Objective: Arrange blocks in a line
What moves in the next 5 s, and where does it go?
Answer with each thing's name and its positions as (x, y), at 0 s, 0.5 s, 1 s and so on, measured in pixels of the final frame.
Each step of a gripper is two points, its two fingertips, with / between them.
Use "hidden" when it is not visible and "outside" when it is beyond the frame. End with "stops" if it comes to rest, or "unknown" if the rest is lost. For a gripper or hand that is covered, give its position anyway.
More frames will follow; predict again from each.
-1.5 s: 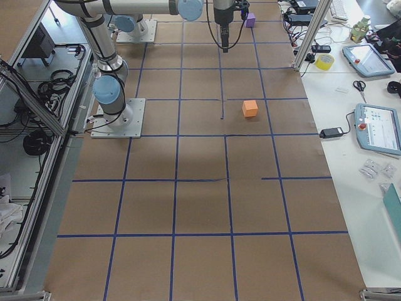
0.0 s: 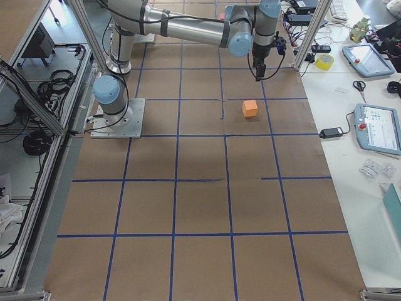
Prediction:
orange block: (250, 108) (250, 108) (249, 109) (249, 109) (251, 104) (252, 97) (251, 84) (247, 66) (244, 58) (241, 59) (240, 60)
robot's right gripper: (255, 70)/(258, 83) (257, 94)/(261, 107) (252, 101)/(257, 114) (250, 103)/(254, 115) (250, 104)/(253, 112) (255, 85)/(257, 92) (259, 63)/(259, 70) (253, 55)/(252, 62) (244, 55)/(244, 61) (241, 56)/(242, 62) (240, 59)/(241, 66)

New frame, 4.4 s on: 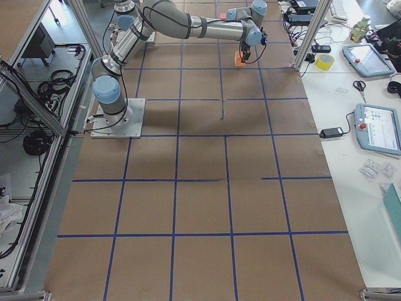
robot's left gripper: outside outside outside outside outside outside outside (229, 12)/(230, 19) (238, 34)/(241, 42) (240, 49)/(242, 57) (239, 55)/(241, 64)
robot's right gripper: (241, 56)/(242, 62) (240, 58)/(241, 65) (241, 49)/(243, 59) (239, 28)/(240, 39) (219, 29)/(220, 41) (218, 33)/(219, 45) (219, 32)/(221, 45) stops

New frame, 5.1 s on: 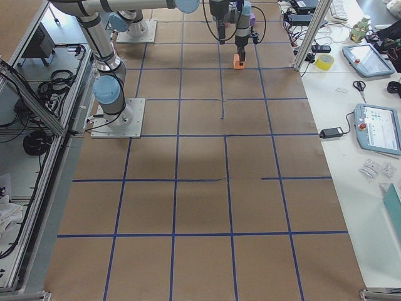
orange block: (239, 61) (242, 56) (243, 42) (242, 27) (240, 16) (240, 16) (239, 16) (239, 17) stops
robot's left gripper: (239, 56)/(241, 64) (241, 57)/(242, 62) (244, 41)/(246, 46) (242, 23)/(243, 28) (239, 11)/(240, 15) (240, 11)/(241, 15) (239, 13)/(239, 17) (238, 15)/(239, 19) stops

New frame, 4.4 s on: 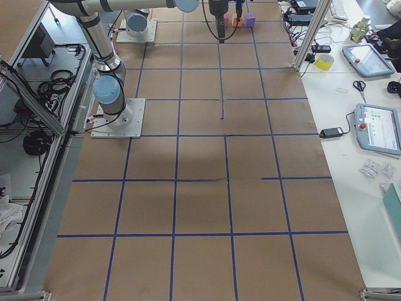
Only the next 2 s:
robot's left gripper: (237, 18)/(238, 22) (237, 18)/(238, 22) (238, 13)/(239, 19) (234, 1)/(235, 8) outside

